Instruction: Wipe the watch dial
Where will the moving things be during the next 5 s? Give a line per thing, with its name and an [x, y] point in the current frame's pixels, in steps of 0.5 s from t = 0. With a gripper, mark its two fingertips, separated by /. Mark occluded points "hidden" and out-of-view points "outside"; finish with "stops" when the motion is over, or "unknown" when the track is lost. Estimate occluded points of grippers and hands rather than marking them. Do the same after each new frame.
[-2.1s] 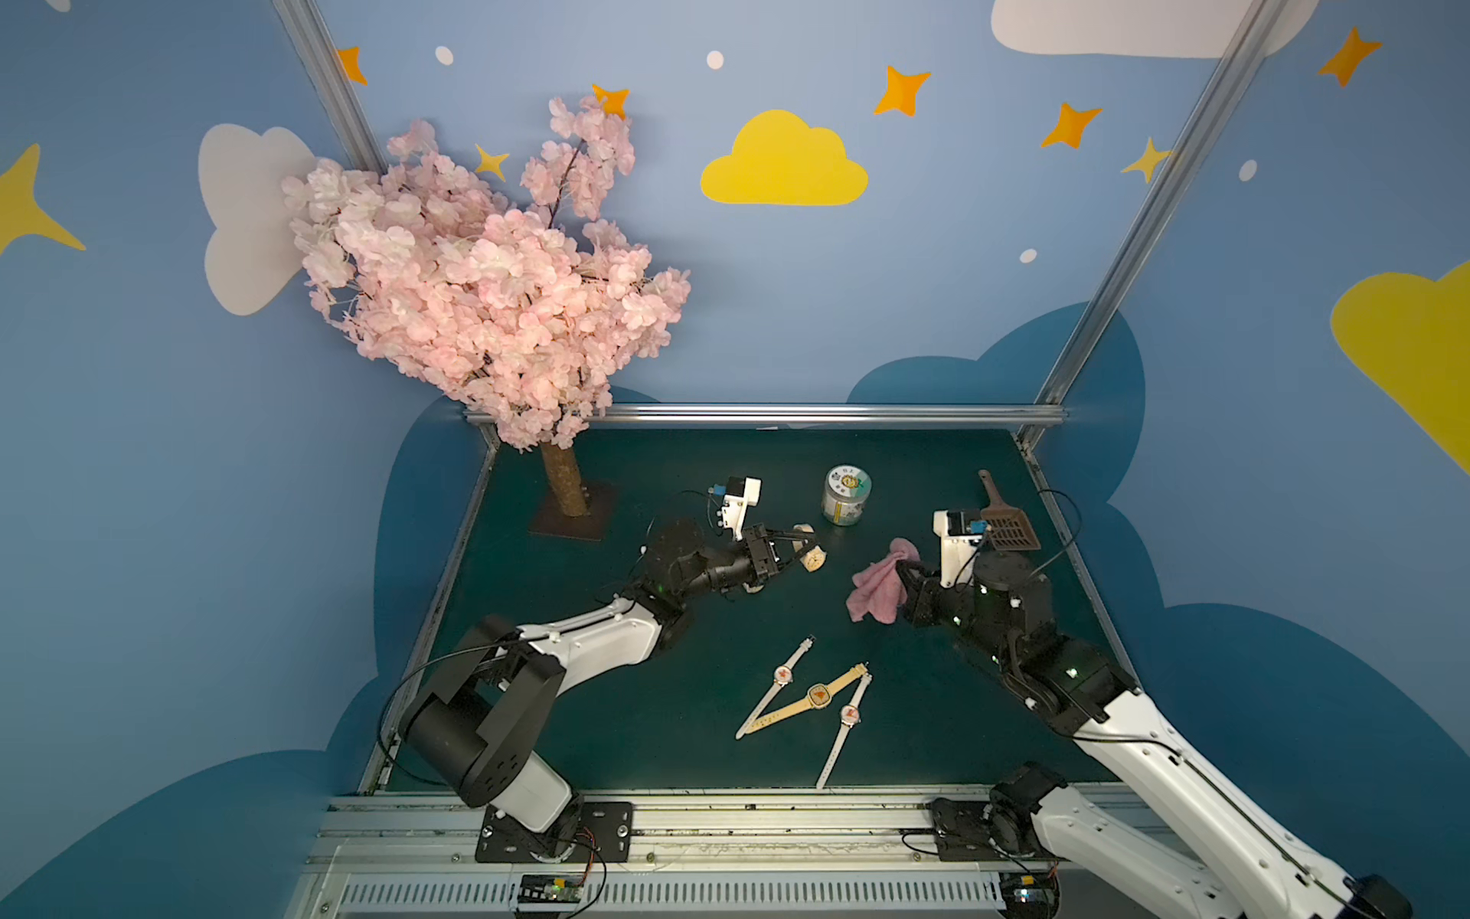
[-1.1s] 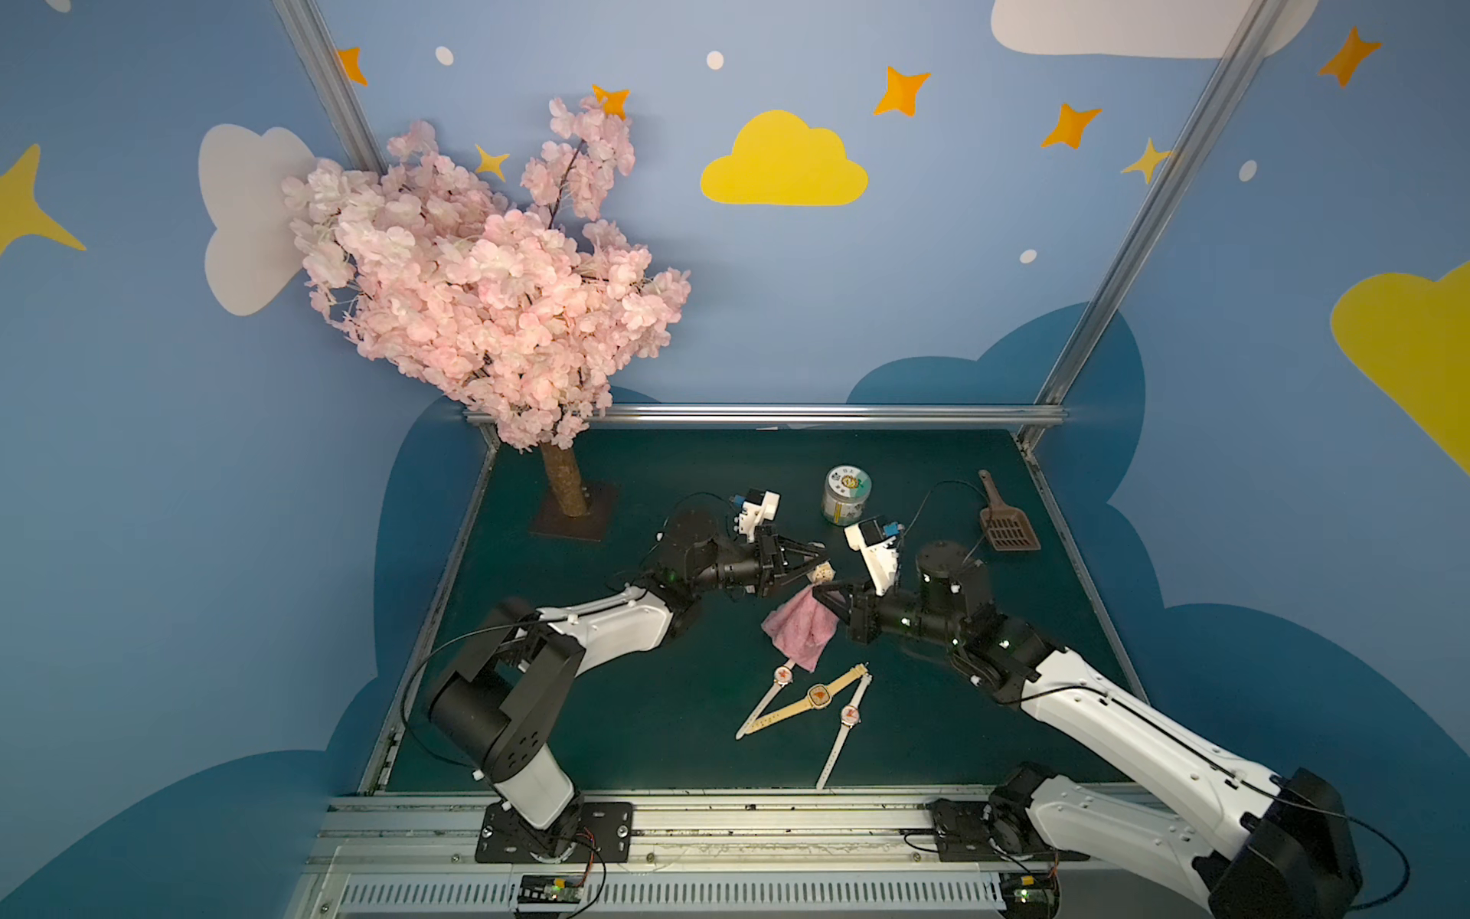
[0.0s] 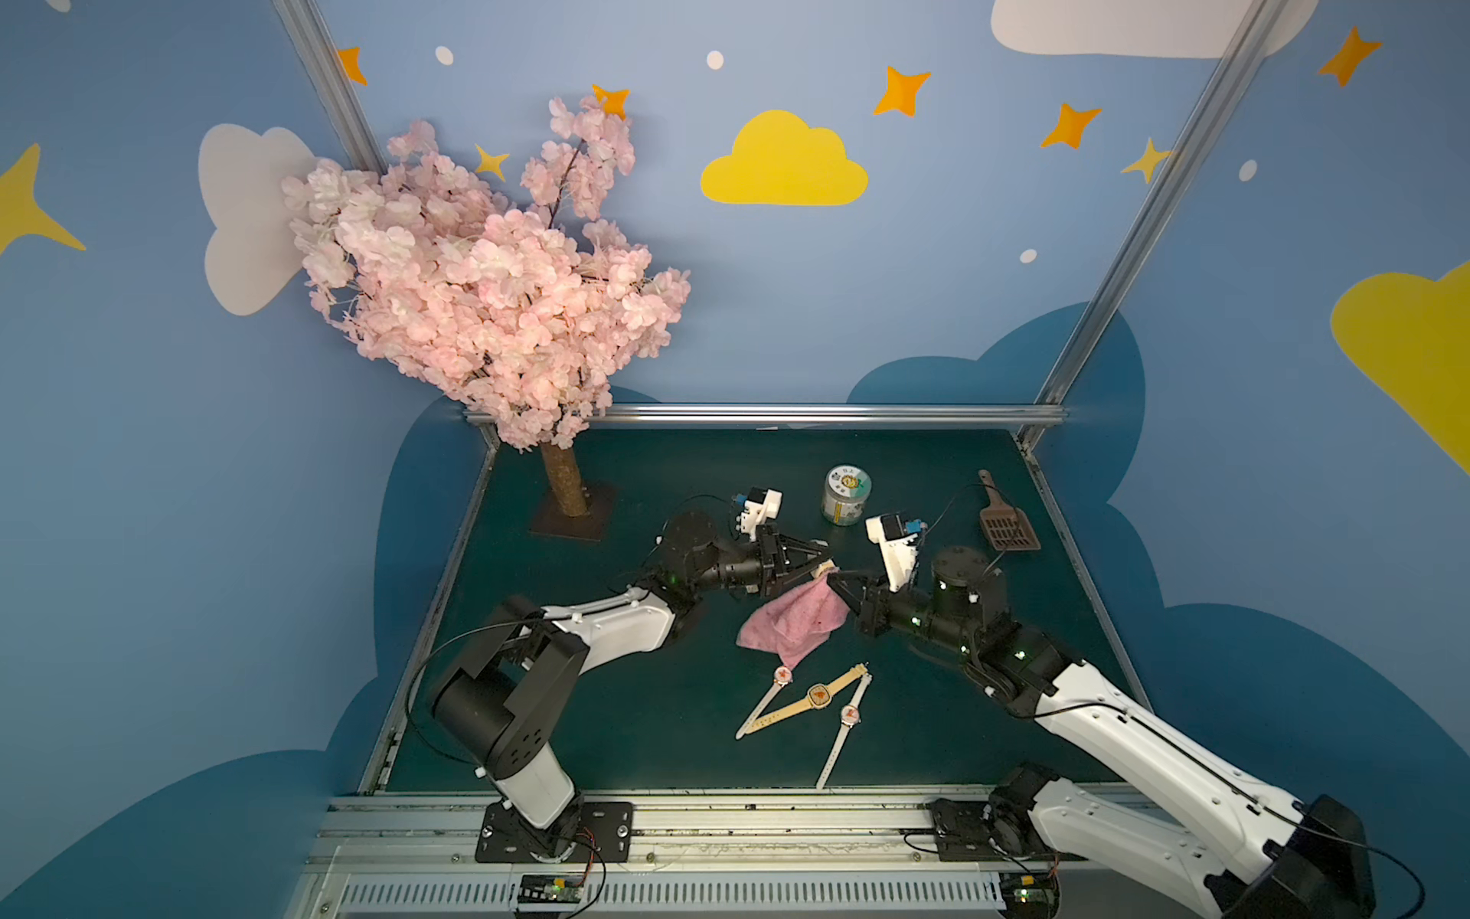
pink cloth: [792, 620] [861, 602] [813, 625] [835, 610] [818, 622] [841, 619] [811, 626] [845, 609] [808, 620] [850, 611] [812, 620]
right gripper: [829, 574]/[827, 581] [859, 570]/[855, 577] [832, 577]/[830, 584] [849, 576]/[844, 583] [828, 575]/[826, 582] [846, 578]/[842, 585] [828, 579]/[826, 585] [859, 577]/[855, 584] [827, 574]/[825, 581] [857, 577]/[852, 584] [822, 574]/[820, 581]

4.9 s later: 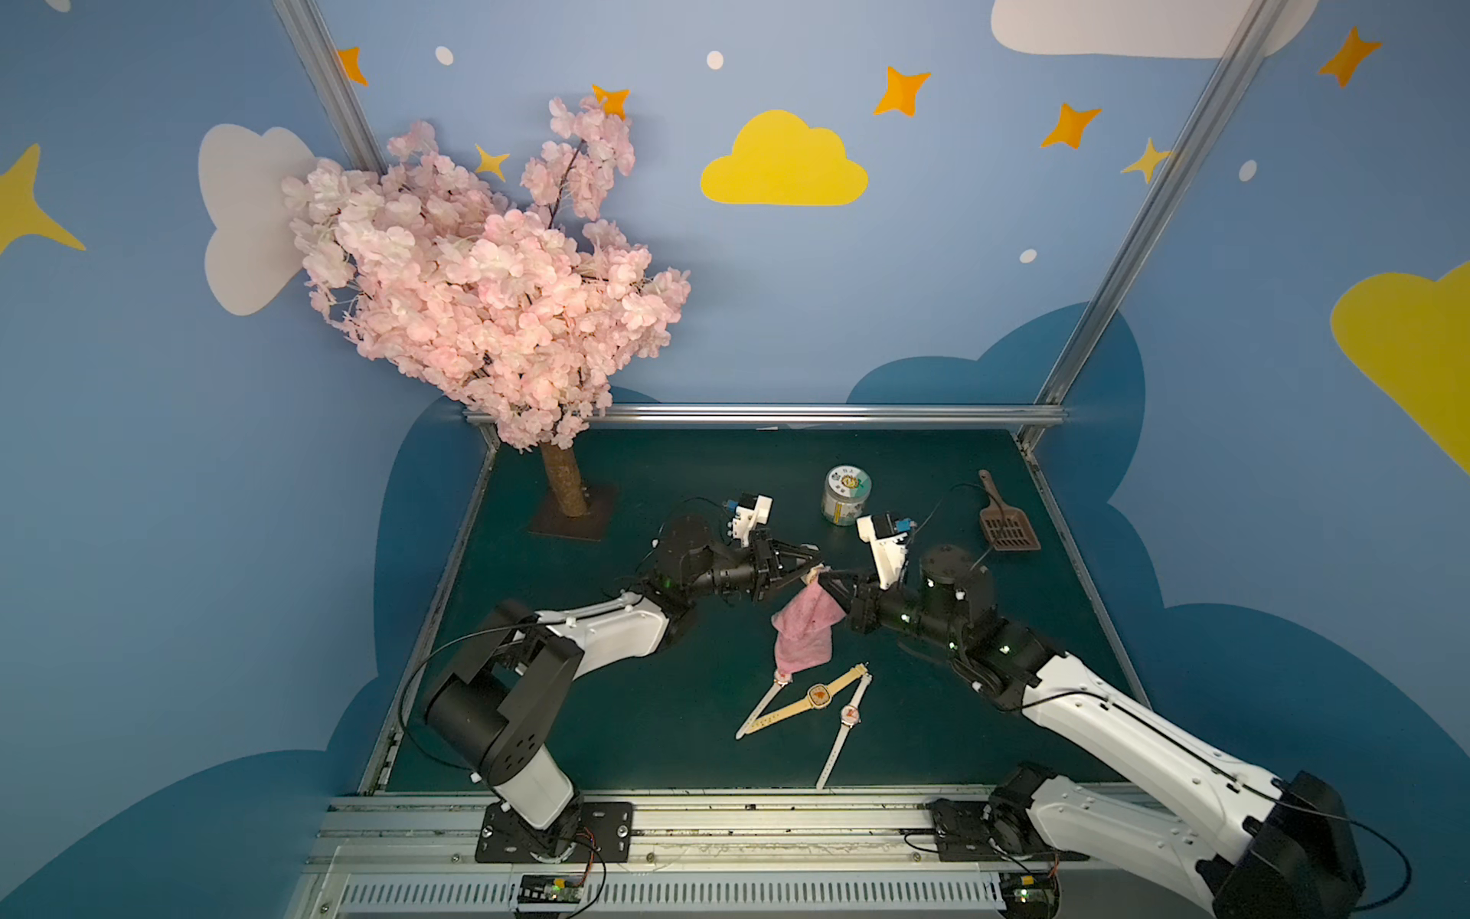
pink cloth: [804, 627] [834, 602] [812, 616] [806, 623] [806, 628] [806, 632] [885, 589] [943, 614] stops
beige looped watch: [813, 570] [813, 574] [809, 573] [808, 571] [808, 569] [808, 567] [768, 555] [720, 601] stops
left gripper: [820, 551]/[818, 561] [820, 554]/[818, 563] [816, 552]/[814, 561] [815, 551]/[812, 560] [814, 550]/[812, 559] [813, 549]/[811, 558] [775, 538]/[772, 548] [725, 593]/[718, 600] [727, 593]/[719, 600] [733, 589]/[720, 598] [738, 582]/[721, 594]
right gripper: [820, 574]/[818, 581] [827, 572]/[825, 579] [818, 578]/[815, 584] [814, 579]/[812, 586] [813, 579]/[810, 586] [811, 579]/[808, 586] [922, 549]/[920, 556] [943, 605]/[939, 612] [944, 618]/[939, 625] stops

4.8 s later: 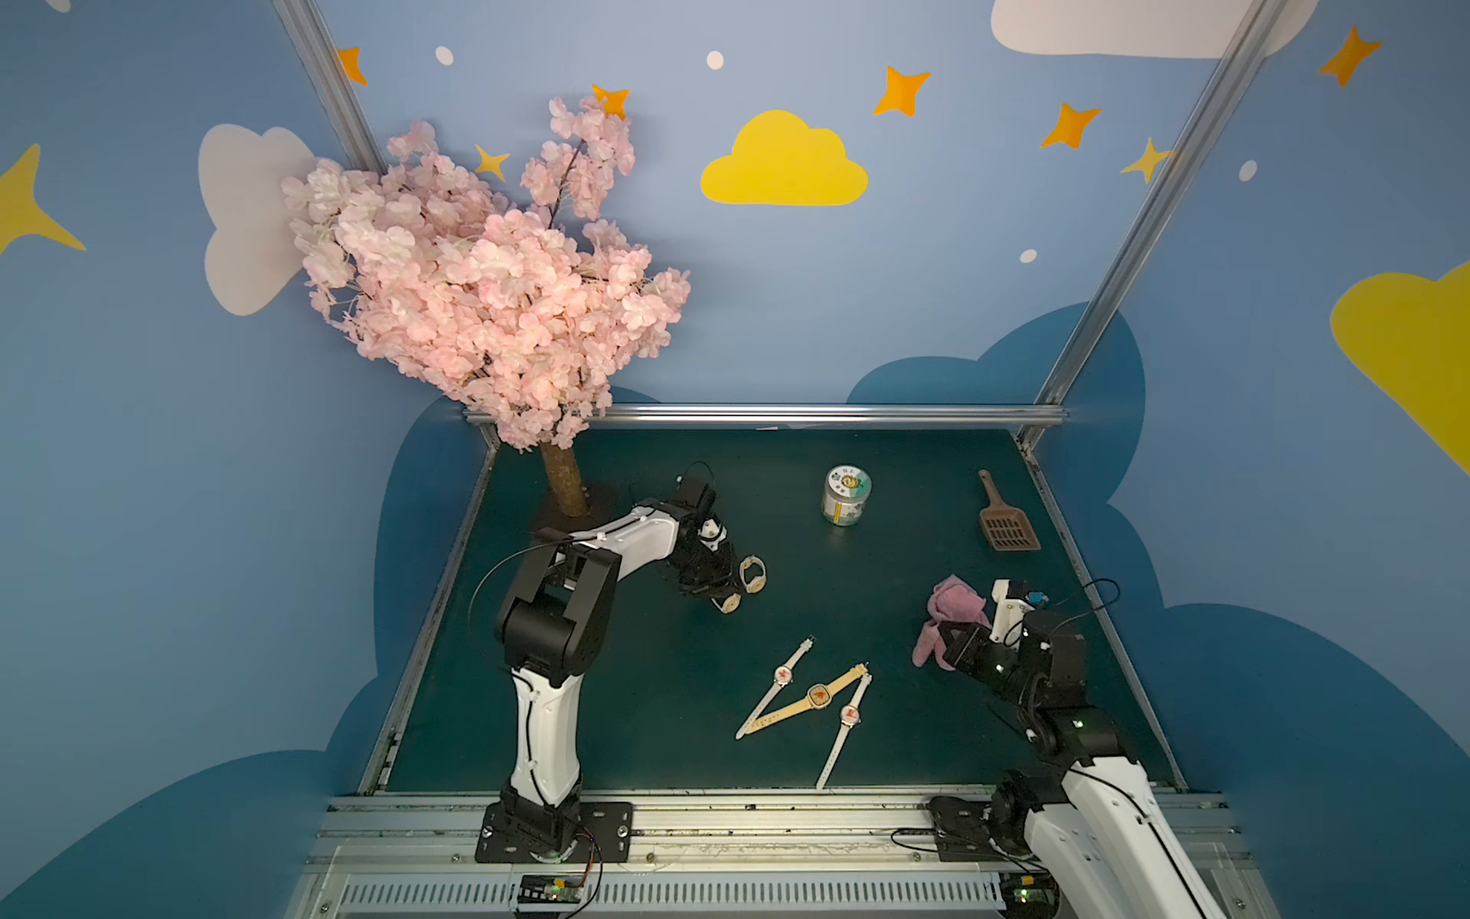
left gripper: [735, 588]/[719, 600] [744, 573]/[723, 587] [768, 601]/[751, 617] [795, 633]/[780, 650] [778, 619]/[768, 637] [754, 613]/[747, 631] [740, 626]/[733, 644] stops
right gripper: [944, 623]/[939, 630] [944, 623]/[939, 630] [938, 622]/[933, 630] [932, 621]/[925, 632] [887, 620]/[878, 635] [827, 624]/[819, 640] [786, 631]/[780, 648] [797, 638]/[792, 655] [792, 640]/[788, 651] [783, 636]/[781, 646] [777, 634]/[777, 643]

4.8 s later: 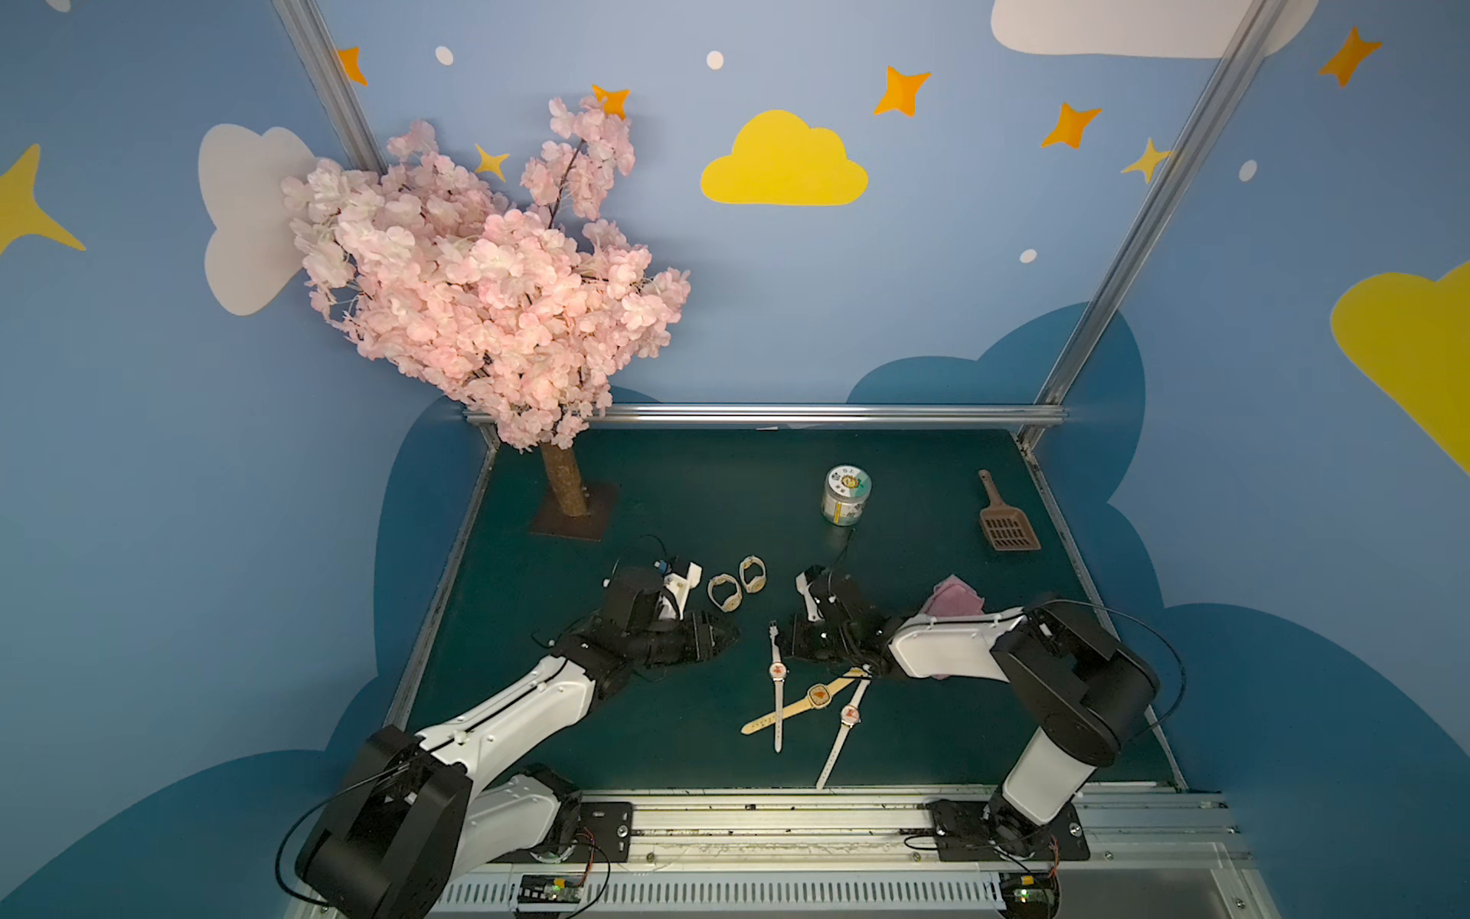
left gripper: [737, 632]/[733, 648] [753, 639]/[749, 655] [769, 646]/[766, 662] [780, 648]/[777, 664] [782, 643]/[780, 659] [786, 644]/[783, 659] [790, 648]/[786, 662] [792, 653]/[788, 666] stops

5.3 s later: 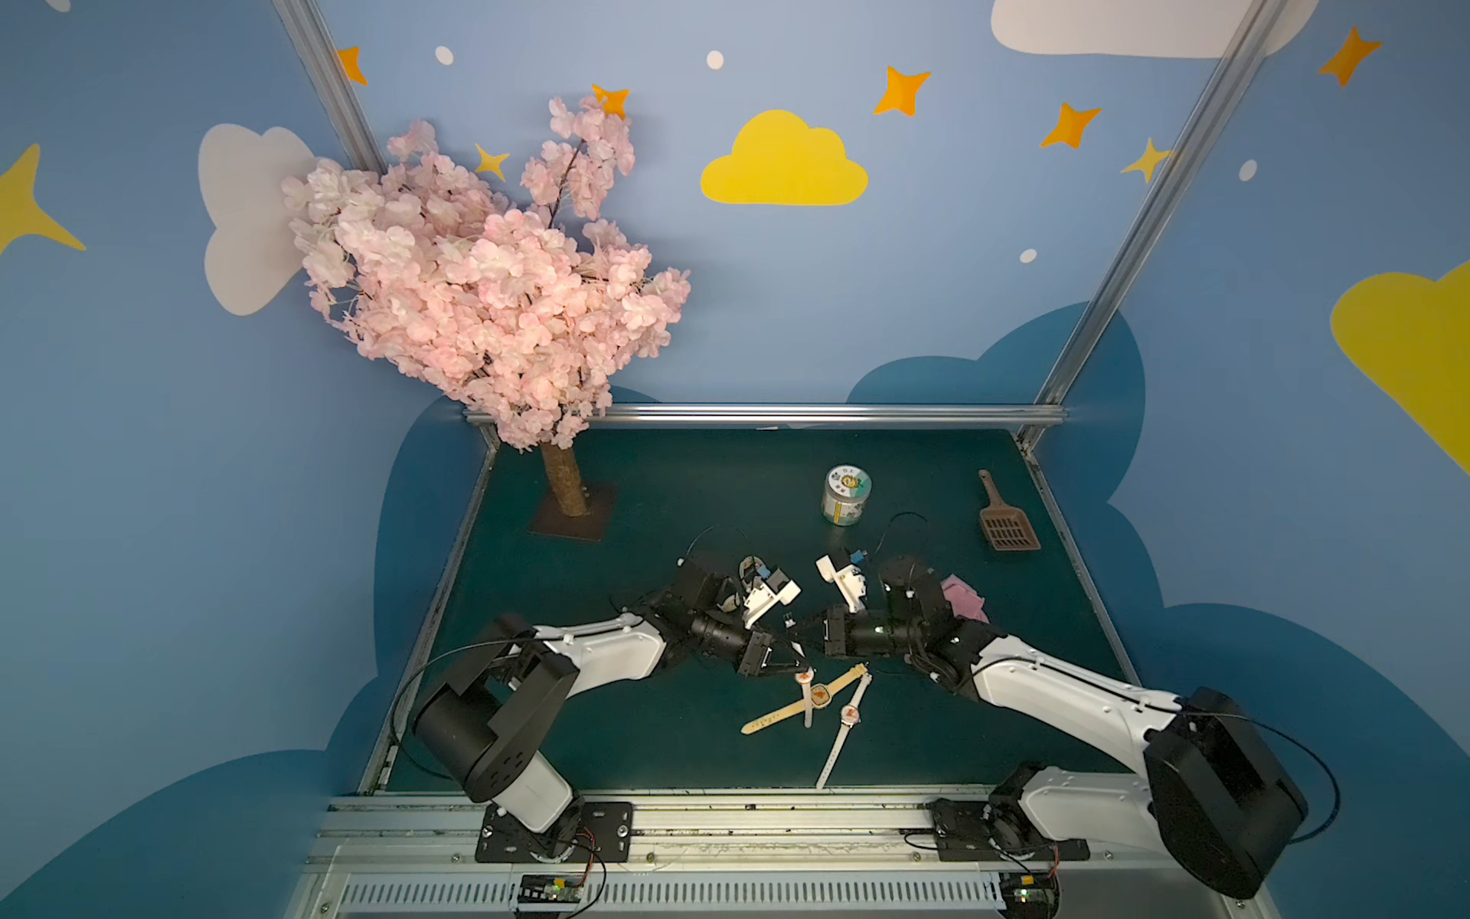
white watch with pink dial: [804, 675] [806, 641] [808, 643] [812, 653] [810, 656] [788, 639] [774, 615] [776, 603] [777, 603] [791, 597] [812, 577]
left gripper: [806, 657]/[802, 666] [808, 641]/[806, 650] [811, 641]/[808, 650] [811, 641]/[808, 650] [811, 642]/[808, 650] [789, 629]/[786, 636] [773, 602]/[772, 609] [774, 587]/[774, 594] [775, 587]/[775, 594] [790, 581]/[790, 588] [814, 562]/[814, 569]
right gripper: [792, 625]/[792, 636] [797, 616]/[797, 625] [799, 613]/[799, 625] [799, 613]/[799, 627] [801, 612]/[801, 629] [870, 607]/[866, 627] [932, 618]/[925, 640] [938, 622]/[931, 644] [930, 624]/[924, 640] [934, 612]/[929, 620] [945, 575]/[940, 582]

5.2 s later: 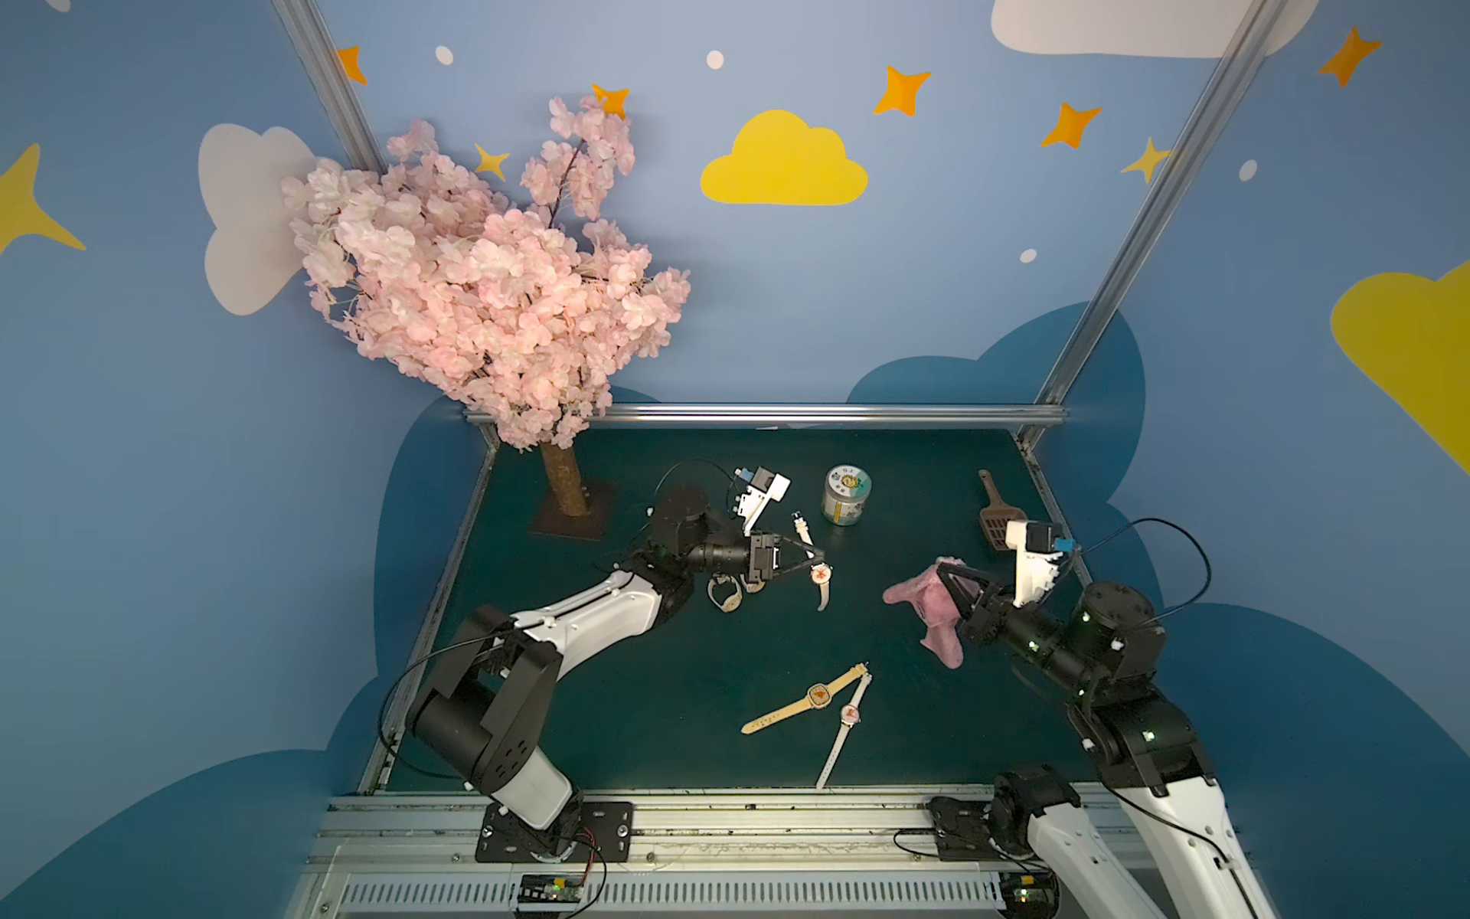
pink cloth: [930, 607] [861, 613] [845, 632] [837, 629] [841, 640] [843, 638] [829, 621] [846, 624] [848, 639] [842, 627] [880, 611]
right gripper: [942, 565]/[937, 572] [873, 572]/[868, 579] [843, 584]/[840, 591] [841, 593]/[839, 600] [855, 600]/[853, 607] [849, 594]/[847, 600] [839, 579]/[837, 585] [865, 586]/[862, 593] [853, 590]/[851, 597] [844, 579]/[842, 586] [887, 572]/[884, 579]

